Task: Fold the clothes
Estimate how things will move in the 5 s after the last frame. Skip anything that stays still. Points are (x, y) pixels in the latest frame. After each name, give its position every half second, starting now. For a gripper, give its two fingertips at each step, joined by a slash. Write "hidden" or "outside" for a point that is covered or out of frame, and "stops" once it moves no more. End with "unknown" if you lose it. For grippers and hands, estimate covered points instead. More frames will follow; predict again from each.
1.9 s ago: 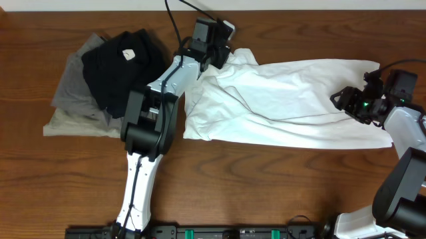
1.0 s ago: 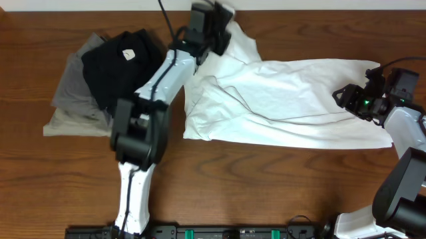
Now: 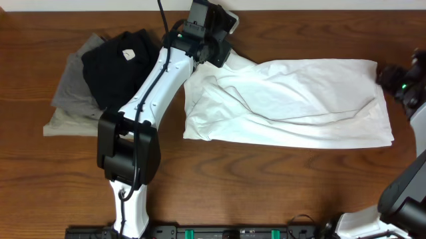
white shirt: (287, 102) (287, 102) (287, 102) (290, 102) (293, 106) (293, 114) (292, 121) stops
robot's left gripper: (224, 47)/(225, 47) (224, 47)/(225, 47) (224, 47)/(225, 47) (224, 48)/(224, 48) (214, 70)/(215, 70) (209, 94)/(210, 95) (205, 114)/(205, 114) (205, 116)/(206, 117) (197, 110)/(210, 116) (199, 103)/(213, 109) (209, 116)/(211, 117)
robot's right gripper: (382, 65)/(396, 74) (378, 60)/(392, 69) (362, 58)/(374, 66) (363, 63)/(363, 63) (389, 59)/(389, 59) (391, 87)/(391, 87) (395, 105)/(395, 105) (398, 112)/(400, 113) (392, 105)/(412, 118) (394, 102)/(414, 117) (385, 110)/(402, 124)

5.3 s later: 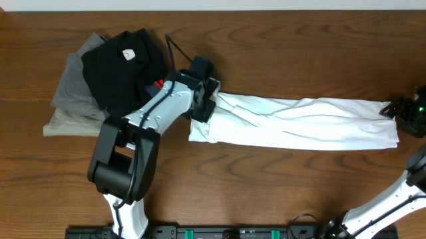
white shirt: (293, 123) (291, 122) (310, 118) (327, 111) (300, 117) (314, 114) (328, 111) (339, 109) (338, 110) (338, 110) (342, 110)
robot's left gripper: (198, 113)/(205, 116) (187, 73)/(206, 80) (175, 66)/(196, 72) (173, 65)/(194, 71) (169, 63)/(191, 69) (169, 63)/(191, 69) (168, 63)/(190, 69) (168, 63)/(190, 69) (168, 63)/(190, 69) (168, 63)/(190, 69) (194, 76)/(213, 82)
robot's right gripper: (381, 114)/(398, 127) (377, 117)/(383, 120) (405, 106)/(405, 106) (370, 67)/(370, 67) (307, 80)/(307, 80) (316, 83)/(316, 83) (410, 83)/(410, 83) outside (423, 77)/(423, 77) (406, 60)/(406, 60) outside

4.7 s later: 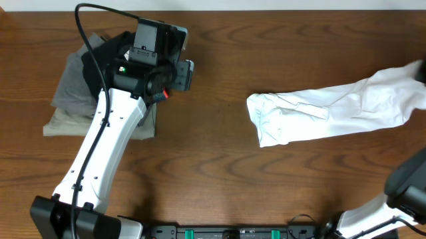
white shirt: (341, 109) (342, 112) (342, 112) (342, 112) (325, 102) (322, 100) (310, 99) (300, 100) (290, 100) (288, 100) (283, 101)
robot's left gripper: (170, 66)/(191, 72) (221, 87)/(237, 95) (268, 101)/(281, 110) (270, 114)/(273, 116) (229, 96)/(230, 96) (216, 93)/(230, 95) (210, 62)/(230, 65) (209, 64)/(229, 68) (206, 66)/(227, 70) (205, 82)/(227, 84) (206, 88)/(228, 90)
robot's right gripper: outside outside outside outside outside (422, 91)/(423, 91) (379, 81)/(379, 81) (319, 81)/(319, 81) (299, 82)/(316, 83) (322, 80)/(322, 80) (292, 95)/(292, 95)

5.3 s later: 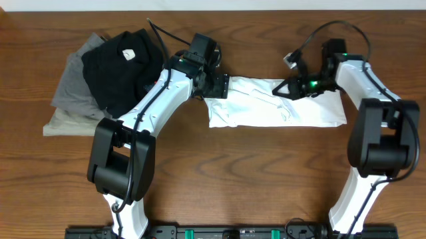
white shirt: (276, 103) (276, 103) (276, 103) (269, 105) (257, 108) (252, 108) (251, 106) (251, 106) (251, 106) (258, 105) (259, 105)
robot's left gripper: (206, 88)/(228, 90) (195, 92)/(223, 92) (206, 97)/(231, 95) (227, 101)/(233, 101) (204, 93)/(205, 93) (250, 86)/(250, 86) (265, 97)/(286, 114) (228, 78)/(256, 95) (211, 91)/(236, 103) (212, 106)/(235, 117) (221, 105)/(234, 111)
robot's right gripper: (274, 92)/(274, 92) (294, 87)/(297, 87) (295, 85)/(297, 85) (295, 84)/(298, 85) (324, 70)/(326, 70) (325, 67)/(327, 68) (322, 68)/(325, 69) (295, 75)/(303, 76) (275, 98)/(276, 98) (302, 100)/(311, 101) (288, 96)/(297, 95)

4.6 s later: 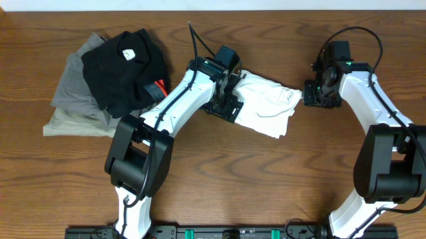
robot's left gripper: (213, 107)/(236, 118) (224, 105)/(232, 110) (222, 110)/(230, 115) (224, 109)/(231, 113) (225, 109)/(232, 113) (230, 116)/(230, 116) (230, 116)/(230, 116) (230, 116)/(230, 116) (230, 116)/(230, 116) (231, 117)/(231, 117) (212, 113)/(227, 119)
robot's right gripper: (304, 101)/(314, 102) (276, 100)/(286, 98) (264, 123)/(269, 121) (281, 134)/(283, 133) (273, 127)/(286, 124) (268, 129)/(275, 126) (261, 125)/(270, 121) (262, 127)/(268, 125) (267, 132)/(268, 132) (291, 124)/(291, 124) (290, 108)/(302, 108)

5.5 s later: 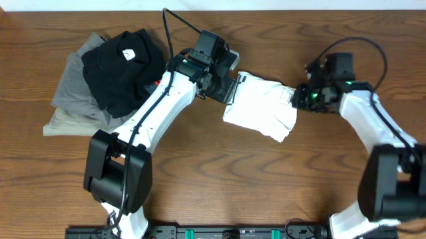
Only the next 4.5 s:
white shirt: (261, 106) (262, 106) (262, 107) (262, 109) (261, 111) (263, 111) (266, 111) (247, 104) (197, 85) (147, 66)
robot's left gripper: (218, 85)/(233, 93) (221, 84)/(235, 92) (234, 101)/(243, 105) (231, 120)/(235, 121) (214, 110)/(238, 113) (226, 94)/(246, 95) (246, 107)/(257, 107) (239, 93)/(241, 93) (138, 43)/(140, 43) (87, 80)/(106, 72)
robot's right gripper: (291, 102)/(291, 102) (293, 100)/(298, 101) (287, 88)/(293, 88) (272, 104)/(278, 104) (278, 107)/(286, 108) (278, 107)/(286, 108) (279, 107)/(286, 107) (289, 96)/(296, 97) (302, 76)/(311, 77) (301, 78)/(310, 79)

